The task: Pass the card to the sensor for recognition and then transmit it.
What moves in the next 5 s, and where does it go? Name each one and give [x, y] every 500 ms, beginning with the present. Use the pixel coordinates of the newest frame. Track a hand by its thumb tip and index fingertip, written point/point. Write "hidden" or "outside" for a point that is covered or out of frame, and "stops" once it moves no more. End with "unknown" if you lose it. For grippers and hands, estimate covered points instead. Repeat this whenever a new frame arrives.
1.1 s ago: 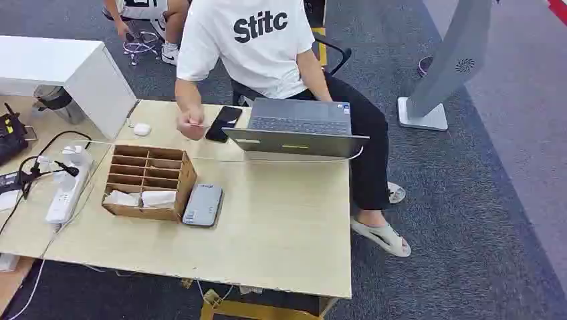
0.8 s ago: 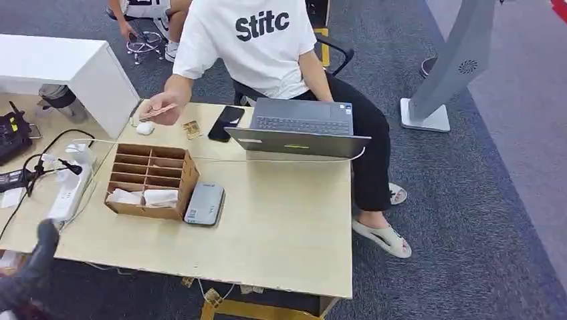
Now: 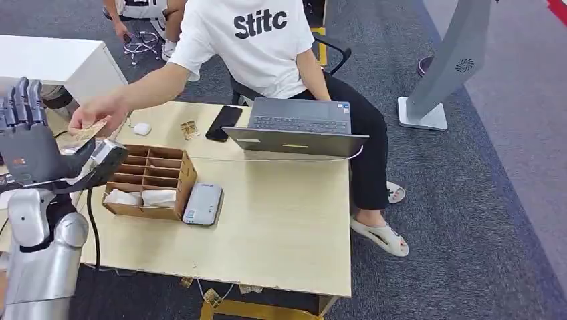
tan printed card: [90, 131] [100, 136] [115, 138] hidden [210, 197] [202, 203] [192, 207] [189, 208] [188, 202] [184, 182] [160, 153]
robot hand: [92, 141]/[36, 82] [105, 141]/[93, 115] [120, 140]/[118, 132] [213, 183]/[214, 172] [214, 201]/[217, 189] [203, 206]/[206, 194] [191, 210]/[194, 198] [188, 211]/[190, 199] [188, 205]/[190, 194] [185, 185]/[185, 174] [164, 157]/[162, 145]
human hand (seated person) on the right: [86, 125]/[72, 130] [104, 122]/[88, 128] [145, 109]/[130, 107] [168, 145]/[158, 152] [167, 141]/[155, 148] [165, 140]/[151, 144] [165, 141]/[154, 147] [165, 141]/[155, 147] [165, 141]/[155, 147] [173, 133]/[169, 144] [163, 129]/[152, 137]

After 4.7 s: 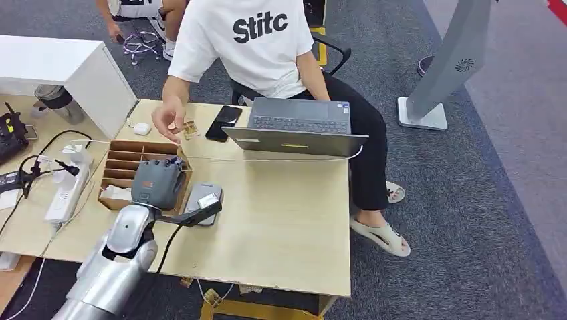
tan printed card: [181, 171] [146, 141] [148, 118] [177, 129] [186, 133] stops
robot hand: [183, 174]/[182, 163] [152, 145]/[149, 134] [150, 150]/[138, 108] [156, 170]/[144, 115] [131, 201]/[125, 145] [125, 216]/[122, 161] [133, 218]/[132, 165] [142, 219]/[144, 167] [147, 214]/[149, 182] [147, 209]/[149, 196] [146, 199]/[148, 189]
human hand (seated person) on the right: [178, 128]/[178, 142] [154, 130]/[135, 133] [157, 115]/[137, 114] [176, 126]/[164, 132] [189, 128]/[174, 135] [189, 125]/[175, 135] [159, 127]/[148, 132] [154, 139]/[145, 145] [156, 146]/[148, 154] stops
human hand (background person) on the left: [121, 34]/[117, 42] [121, 35]/[117, 42] [123, 35]/[118, 42] [124, 34]/[119, 42] [124, 34]/[119, 42] [123, 34]/[118, 42] [122, 34]/[118, 42] [128, 33]/[123, 40] stops

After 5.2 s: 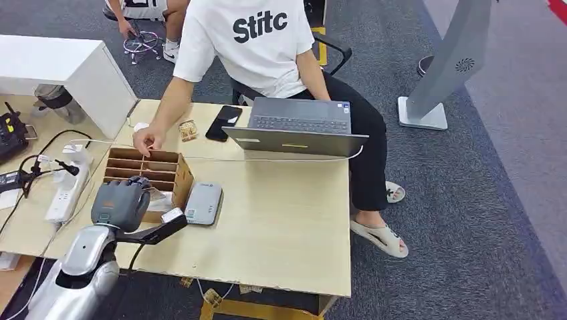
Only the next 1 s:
brown card: [150, 192] [130, 134] [108, 104]
robot hand: [146, 194]/[147, 183] [123, 137]/[123, 127] [105, 108]/[105, 98]
human hand (seated person) on the right: [154, 148]/[148, 156] [152, 133]/[131, 135] [119, 101]/[115, 111]

